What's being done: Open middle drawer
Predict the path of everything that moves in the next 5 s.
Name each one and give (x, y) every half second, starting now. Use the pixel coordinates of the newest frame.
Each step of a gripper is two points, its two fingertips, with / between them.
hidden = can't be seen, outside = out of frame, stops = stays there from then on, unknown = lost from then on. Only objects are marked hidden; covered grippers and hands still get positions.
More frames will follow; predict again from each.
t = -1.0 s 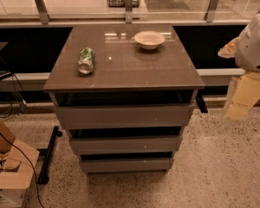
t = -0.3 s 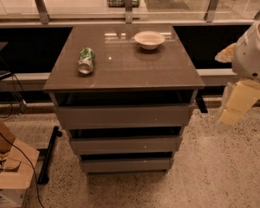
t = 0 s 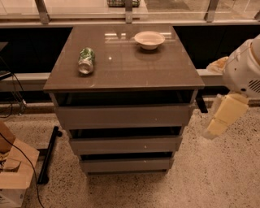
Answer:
robot gripper: (208, 68)/(206, 136) (197, 80)/(194, 143) (191, 86)/(188, 145) (182, 95)/(174, 151) (175, 108)/(165, 160) (173, 116)/(163, 163) (171, 124)/(163, 167) (167, 128)/(156, 169) (165, 134)/(151, 172) (162, 135)/(149, 170) (160, 136)/(147, 167)

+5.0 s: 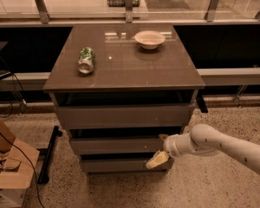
gray drawer: (126, 141) (126, 141) (125, 142) (125, 142) (125, 144) (125, 147) (126, 147) (126, 147) (126, 147) (126, 151) (126, 154)
robot gripper: (160, 136)/(147, 167) (160, 133)/(147, 162) (159, 132)/(147, 158) (158, 133)/(148, 153) (154, 138)/(151, 147) (152, 143)/(148, 152) (152, 140)/(145, 154) (156, 141)/(149, 164) (160, 142)/(152, 174) (159, 148)/(153, 175) (157, 154)/(154, 176)

